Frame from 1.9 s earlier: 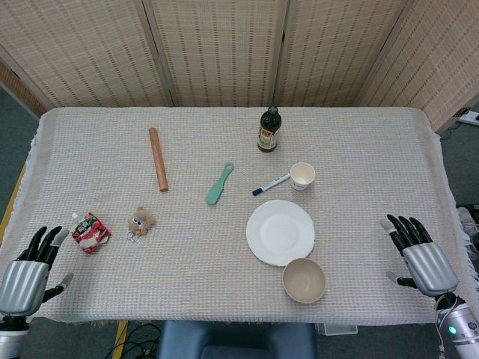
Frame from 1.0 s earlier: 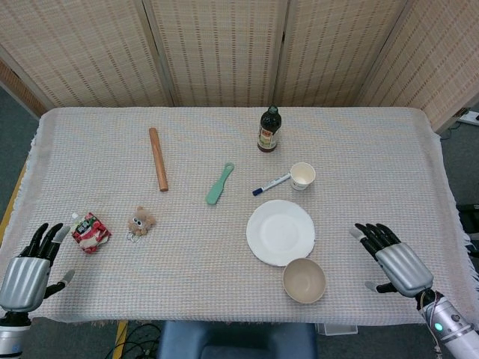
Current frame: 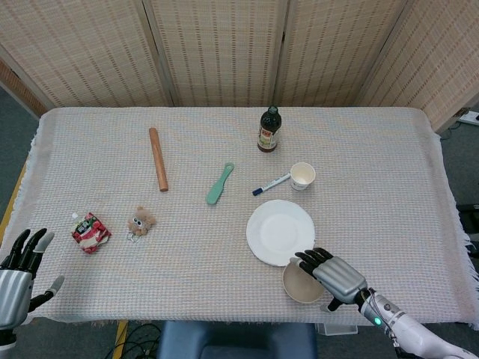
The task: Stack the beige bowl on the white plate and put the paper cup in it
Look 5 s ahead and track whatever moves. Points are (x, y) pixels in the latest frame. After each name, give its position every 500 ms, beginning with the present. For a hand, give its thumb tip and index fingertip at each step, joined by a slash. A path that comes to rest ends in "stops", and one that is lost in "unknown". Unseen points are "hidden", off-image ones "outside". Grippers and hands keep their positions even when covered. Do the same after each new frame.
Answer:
beige bowl: (304, 280) (304, 280) (304, 280) (305, 280) (303, 261) (300, 240) (293, 227) (283, 227) stops
right robot hand: (322, 307)/(291, 260) (314, 306)/(284, 260) (313, 307)/(282, 263) (311, 304)/(282, 259) (311, 286)/(283, 236) (304, 263)/(282, 215) (294, 249)/(276, 202) (284, 247)/(266, 201) (284, 249)/(265, 204) (287, 249)/(267, 204) (292, 245)/(272, 199)

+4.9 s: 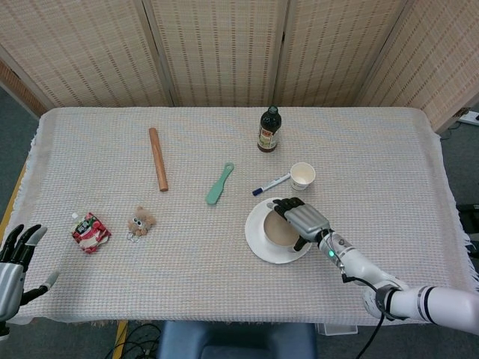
white paper cup: (302, 176) (302, 176) (302, 176) (302, 176) (302, 176) (301, 176) (295, 176) (289, 189) (292, 210) (290, 223) (287, 226)
left robot hand: (57, 272)/(46, 228) (61, 272)/(51, 228) (58, 271)/(48, 227) (52, 270)/(39, 225) (51, 270)/(37, 226) (49, 270)/(35, 226) (51, 270)/(38, 225) (52, 269)/(40, 224) (53, 269)/(41, 224) (52, 269)/(39, 224) (50, 269)/(36, 226)
right robot hand: (289, 250)/(268, 205) (306, 226)/(290, 176) (310, 200)/(297, 152) (305, 194)/(294, 150) (303, 193)/(295, 153) (302, 189)/(297, 159) (297, 187)/(291, 160) (294, 202)/(283, 173) (298, 225)/(284, 194) (296, 237)/(280, 208) (291, 240)/(276, 211)

